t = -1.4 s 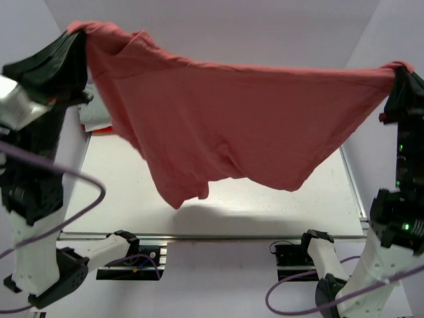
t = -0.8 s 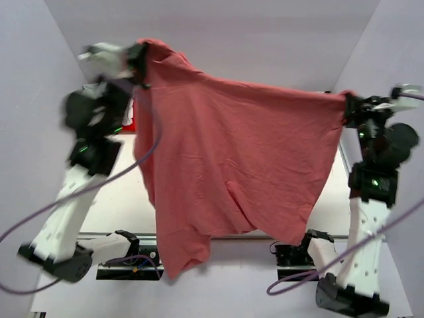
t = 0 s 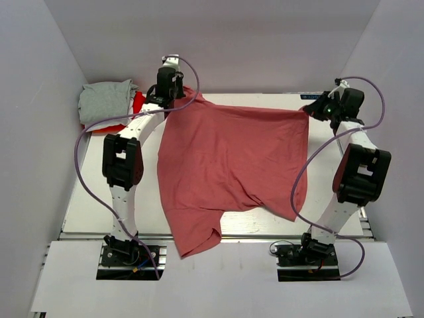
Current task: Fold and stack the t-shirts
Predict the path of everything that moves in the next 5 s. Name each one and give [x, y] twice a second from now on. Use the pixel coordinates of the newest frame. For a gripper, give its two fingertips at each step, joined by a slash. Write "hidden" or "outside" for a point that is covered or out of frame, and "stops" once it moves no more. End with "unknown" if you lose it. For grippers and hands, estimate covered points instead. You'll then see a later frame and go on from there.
robot's left gripper: [179, 88]/[179, 88] [176, 91]/[192, 89] [166, 88]/[183, 84] [175, 144]/[192, 141] [185, 170]/[201, 168] [183, 175]/[199, 174] [181, 175]/[198, 173] [179, 175]/[196, 173] [175, 174]/[193, 172] [175, 172]/[192, 171] [181, 156]/[198, 156]
robot's right gripper: [305, 108]/[305, 108] [295, 95]/[302, 97] [298, 102]/[316, 107] [291, 160]/[308, 169] [282, 178]/[297, 187] [283, 181]/[296, 188] [292, 183]/[292, 183] [307, 168]/[307, 168] [310, 156]/[310, 156] [305, 152]/[309, 154] [294, 159]/[312, 168]

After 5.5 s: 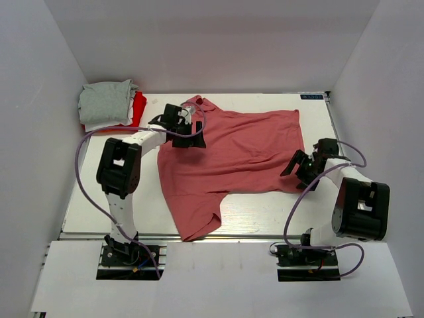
robot's left gripper: [189, 147]/[205, 147] [187, 146]/[203, 145] [187, 114]/[205, 115] [189, 106]/[206, 110] [199, 107]/[207, 108] [205, 108]/[205, 108] [205, 110]/[205, 110] [205, 108]/[205, 108] [204, 109]/[204, 109] [200, 99]/[200, 99] [196, 91]/[196, 91]
robot's right gripper: [282, 175]/[297, 186] [286, 190]/[299, 206] [304, 148]/[321, 160] [305, 124]/[323, 132] [302, 126]/[316, 130] [299, 134]/[309, 137] [296, 141]/[305, 145] [295, 143]/[301, 146] [299, 142]/[299, 142] [310, 123]/[310, 123] [311, 113]/[311, 113]

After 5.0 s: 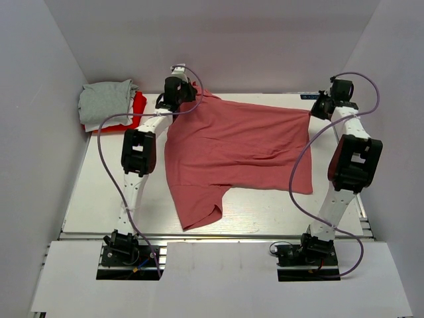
salmon-red t-shirt: [231, 150] [234, 138] [231, 136] [229, 138] [229, 138] [229, 138] [229, 138] [230, 138] [230, 137] [231, 136] [239, 126]
robot's left gripper: [196, 91]/[196, 91] [194, 73]/[194, 73] [194, 82]/[194, 82] [183, 79]/[199, 77] [177, 125]/[195, 123] [172, 189]/[189, 186] [174, 205]/[185, 203] [186, 197]/[186, 197] [187, 194]/[187, 194] [188, 185]/[188, 185] [192, 132]/[192, 132]
robot's right gripper: [311, 113]/[311, 113] [318, 97]/[318, 97] [310, 97]/[310, 97] [299, 85]/[317, 90] [295, 133]/[312, 143] [290, 152]/[306, 163] [292, 154]/[309, 164] [299, 168]/[312, 175] [300, 174]/[309, 178] [302, 174]/[303, 175] [302, 149]/[302, 149]

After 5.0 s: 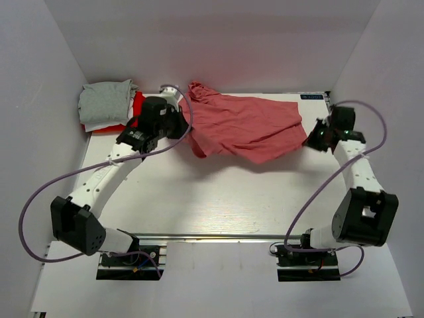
salmon-red t-shirt: [238, 126] [246, 114] [237, 112] [227, 123] [230, 148] [227, 164] [222, 161] [223, 162] [223, 169] [223, 174] [223, 174]
robot's left gripper: [191, 128]/[191, 128] [162, 70]/[162, 70] [115, 43]/[115, 43] [53, 28]/[53, 28] [112, 12]/[112, 12] [161, 81]/[161, 81] [169, 92]/[169, 92] [172, 101]/[172, 101] [167, 132]/[167, 132] [168, 161]/[168, 161] [163, 183]/[176, 178]
robot's right gripper: [304, 144]/[304, 144] [329, 96]/[329, 96] [372, 71]/[372, 71] [423, 78]/[423, 78] [379, 75]/[379, 75] [305, 113]/[305, 113] [294, 105]/[294, 105] [294, 107]/[294, 107] [299, 116]/[299, 116] [298, 129]/[298, 129] [294, 143]/[301, 147]

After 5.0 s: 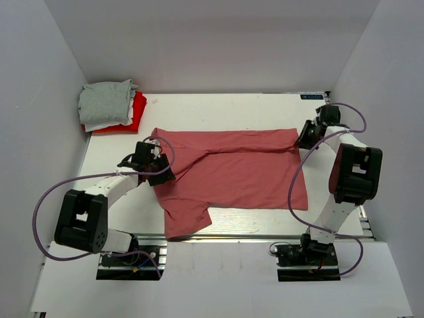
salmon-red t-shirt: [223, 174] [223, 174] [223, 172] [222, 160] [223, 153] [225, 146] stops
robot's left gripper: [165, 181]/[175, 178] [162, 153]/[180, 148] [168, 150]/[185, 144] [175, 127]/[190, 122] [170, 118]/[186, 115] [154, 184]/[172, 176] [151, 199]/[166, 189] [162, 191]/[162, 191] [165, 191]/[165, 191] [166, 192]/[166, 192] [172, 173]/[172, 173]
robot's right gripper: [295, 144]/[299, 146] [288, 128]/[304, 135] [273, 136]/[286, 144] [274, 125]/[287, 134] [281, 109]/[296, 115] [286, 148]/[303, 156] [287, 151]/[304, 160] [289, 152]/[307, 161] [282, 184]/[299, 195] [285, 186]/[288, 189] [285, 185]/[285, 185]

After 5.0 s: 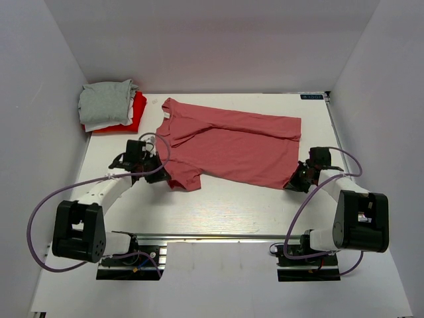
salmon-red t-shirt: [226, 145] [227, 141] [225, 137] [225, 133] [225, 132] [226, 130] [226, 130] [226, 130] [230, 133] [225, 142] [217, 153]
robot's left gripper: [171, 178]/[171, 178] [180, 147]/[180, 147] [182, 127]/[182, 127] [179, 108]/[179, 108] [177, 106]/[177, 106] [178, 102]/[178, 102] [170, 103]/[184, 97] [189, 114]/[203, 111] [193, 117]/[206, 113] [200, 109]/[211, 105] [221, 108]/[231, 104]
robot's right gripper: [285, 186]/[285, 186] [286, 163]/[286, 163] [287, 150]/[287, 150] [287, 141]/[287, 141] [290, 133]/[290, 133] [289, 132]/[289, 132] [285, 114]/[299, 122] [270, 112]/[284, 117] [264, 127]/[278, 132] [238, 162]/[252, 164] [217, 206]/[229, 202]

